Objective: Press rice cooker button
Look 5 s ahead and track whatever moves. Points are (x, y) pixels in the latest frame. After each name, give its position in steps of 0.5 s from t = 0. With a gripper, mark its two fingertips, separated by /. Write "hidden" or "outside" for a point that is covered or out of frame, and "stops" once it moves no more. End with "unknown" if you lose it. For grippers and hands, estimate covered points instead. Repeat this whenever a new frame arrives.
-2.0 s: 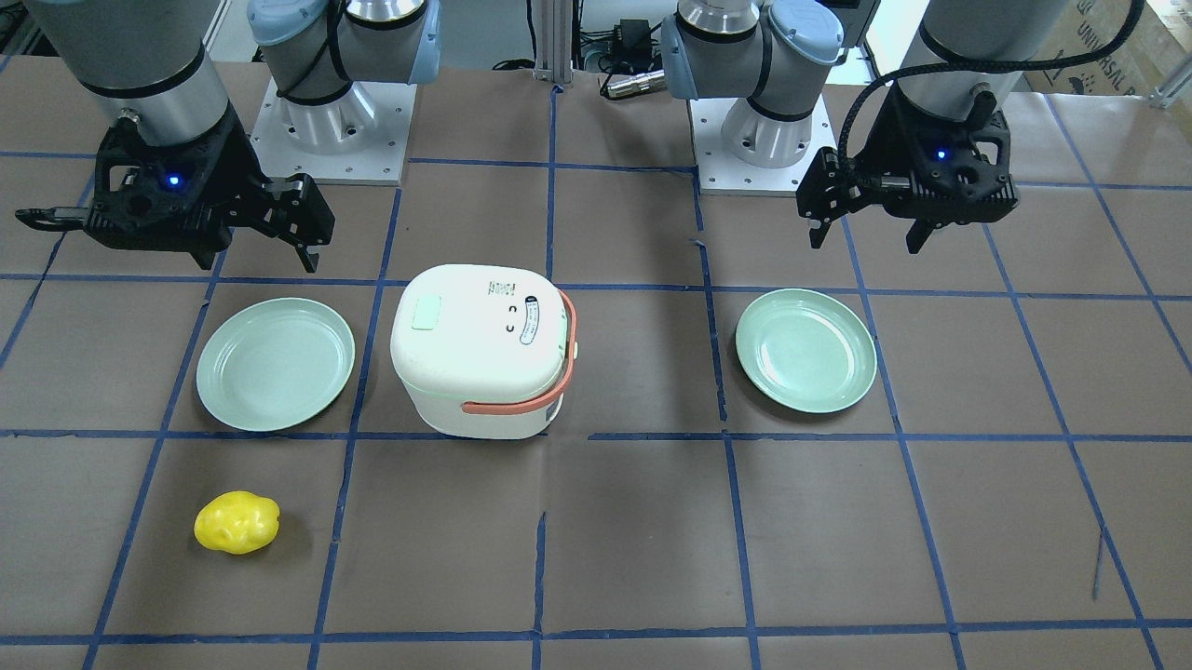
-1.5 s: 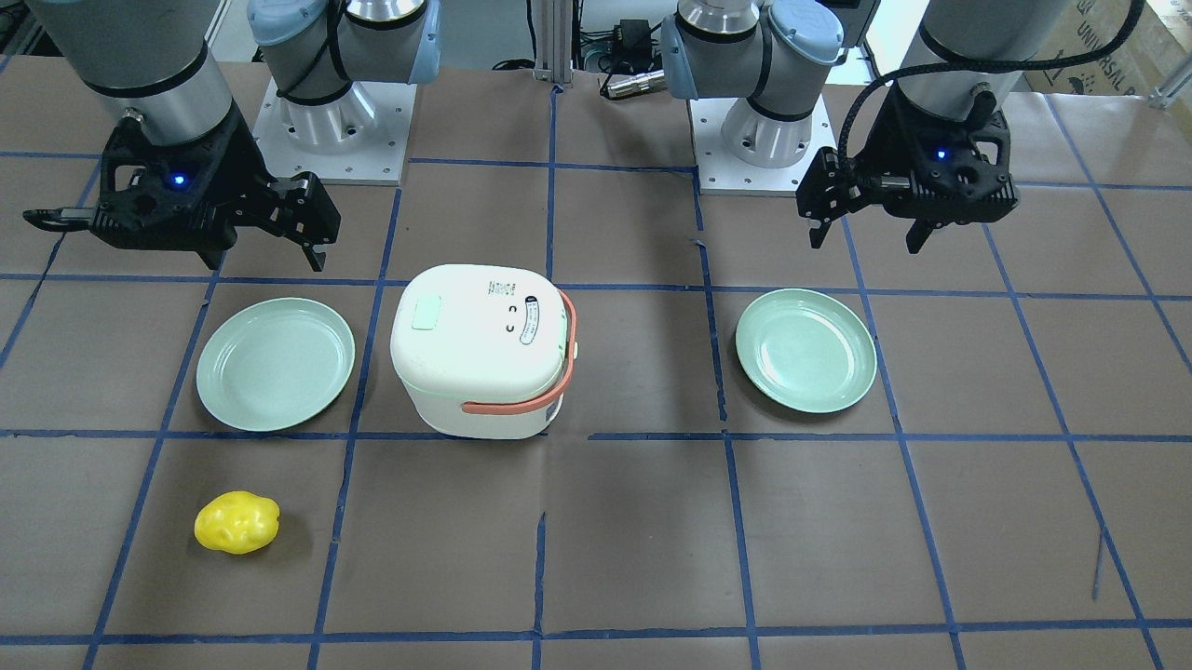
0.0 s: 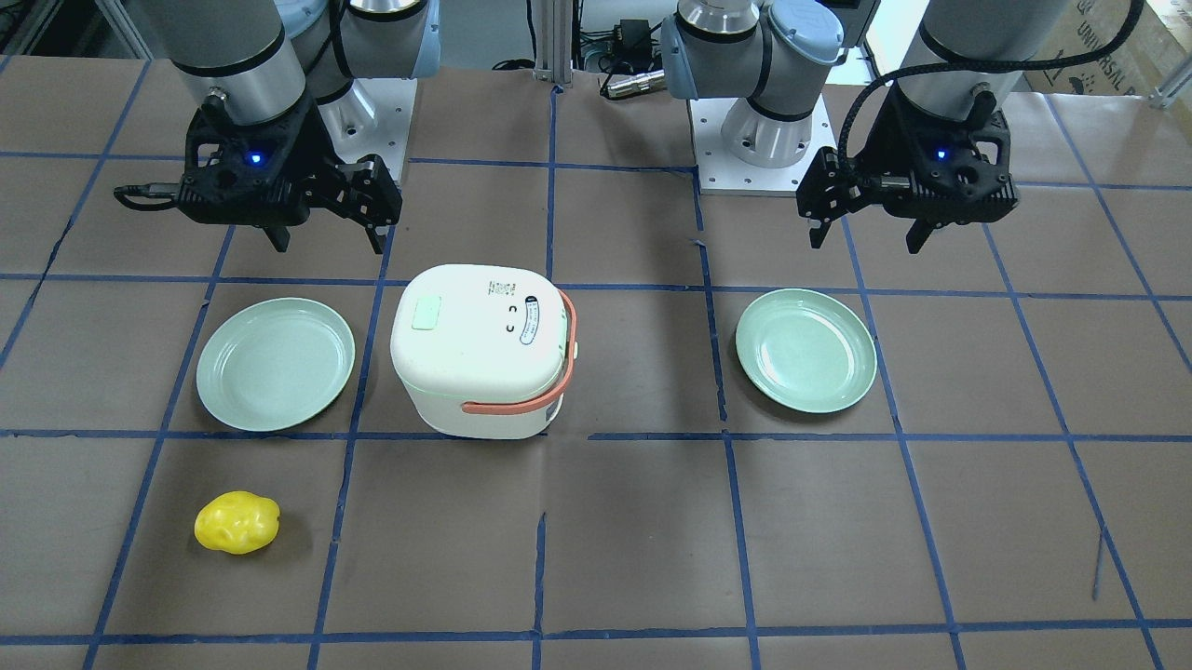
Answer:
robot's right gripper: (385, 247)/(296, 247) (388, 264)/(298, 264) (369, 270)/(275, 273) (369, 270)/(274, 274) (370, 270)/(276, 274) (370, 272)/(276, 276) (371, 272)/(277, 276) (372, 272)/(278, 276) (373, 273)/(279, 278) stops

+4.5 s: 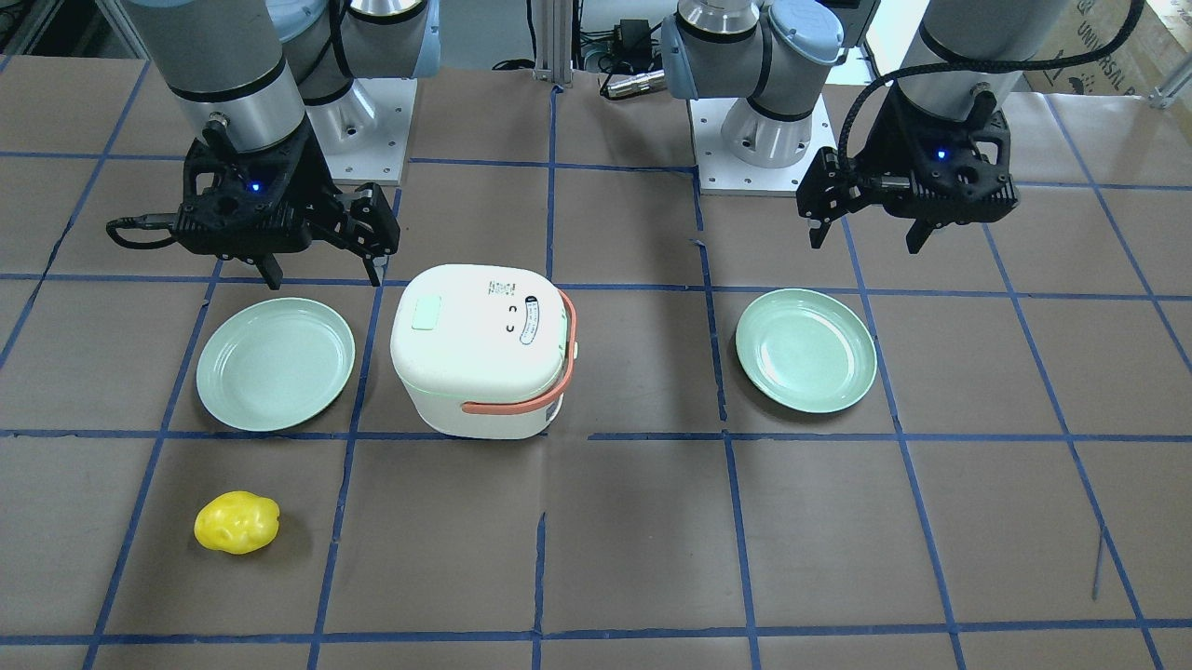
robot's right gripper: (374, 280)/(281, 285) (375, 280)/(282, 285) (375, 280)/(282, 285) (376, 280)/(283, 285) (387, 279)/(297, 282) (420, 284)/(373, 285) (411, 305)/(410, 305) (423, 312)/(422, 313) stops

